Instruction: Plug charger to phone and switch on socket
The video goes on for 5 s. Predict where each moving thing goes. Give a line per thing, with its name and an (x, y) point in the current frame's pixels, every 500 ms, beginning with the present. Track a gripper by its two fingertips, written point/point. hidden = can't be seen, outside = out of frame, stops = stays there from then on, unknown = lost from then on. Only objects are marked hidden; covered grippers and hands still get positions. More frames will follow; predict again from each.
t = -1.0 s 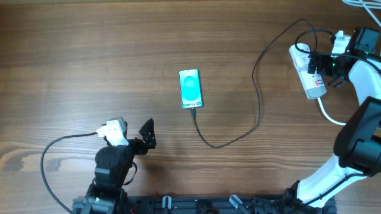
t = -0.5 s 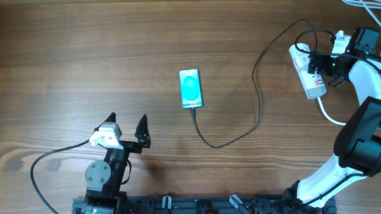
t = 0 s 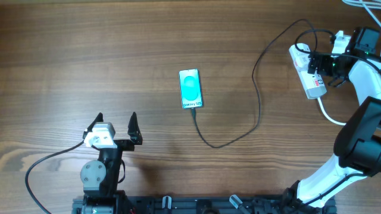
robot's right gripper: (310, 65)/(337, 69) (310, 65)/(337, 69) (310, 65)/(337, 69) (337, 34)/(375, 37) (275, 86)/(305, 82) (266, 95)/(294, 89) (259, 116)/(285, 110) (258, 125)/(284, 121) (258, 131)/(284, 127) (263, 121)/(291, 118) (271, 112)/(303, 108)

